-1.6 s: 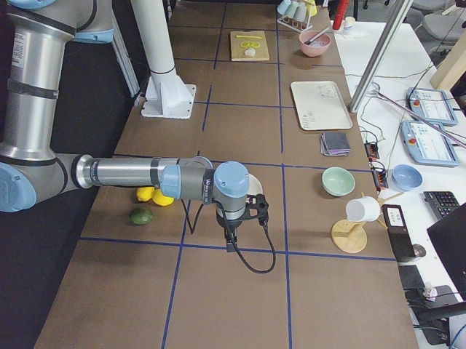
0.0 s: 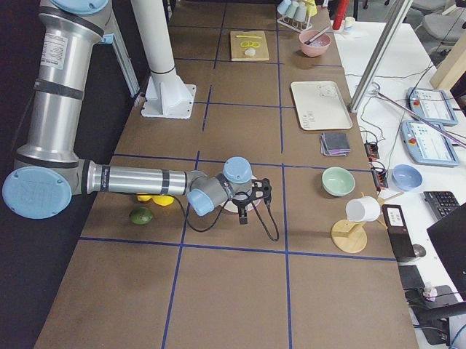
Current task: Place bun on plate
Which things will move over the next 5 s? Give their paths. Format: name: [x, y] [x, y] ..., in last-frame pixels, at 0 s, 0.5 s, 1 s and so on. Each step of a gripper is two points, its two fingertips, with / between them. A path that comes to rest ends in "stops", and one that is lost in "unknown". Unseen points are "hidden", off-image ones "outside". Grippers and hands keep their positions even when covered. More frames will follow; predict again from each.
cream round plate: [241, 192] [241, 192] [241, 192] [245, 177] [251, 154] [261, 115] [259, 107] [255, 102] stops
left gripper: [243, 224]/[243, 217] [240, 222]/[240, 215] [237, 221]/[237, 212] [247, 202]/[246, 196] [258, 176]/[256, 171] [268, 133]/[267, 130] [263, 124]/[262, 121] [256, 118]/[256, 115] [258, 135]/[258, 131] [265, 163]/[264, 160] [271, 192]/[270, 189]

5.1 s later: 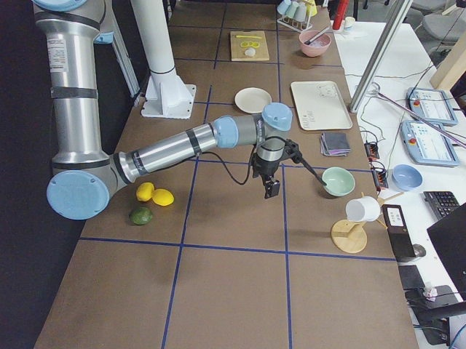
white bun: [250, 52] [250, 52] [250, 52] [250, 52] [250, 52] [250, 52] [250, 52] [252, 55] [256, 62] [255, 78] [250, 97]
left gripper: [272, 197]/[271, 194] [250, 227]/[249, 224] [241, 240]/[241, 238] stops
right gripper: outside outside outside [257, 32]/[257, 29] [249, 52]/[249, 47] [249, 53]/[249, 49] [248, 55]/[248, 50] [250, 58]/[250, 54] [254, 65]/[254, 60] [254, 81]/[254, 77] [249, 100]/[249, 95]

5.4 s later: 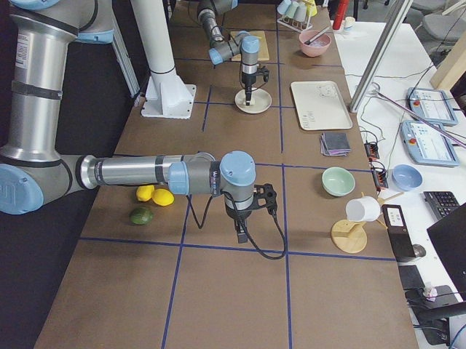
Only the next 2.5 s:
right gripper: [248, 105]/[248, 100] [253, 89]/[253, 84] outside outside outside outside

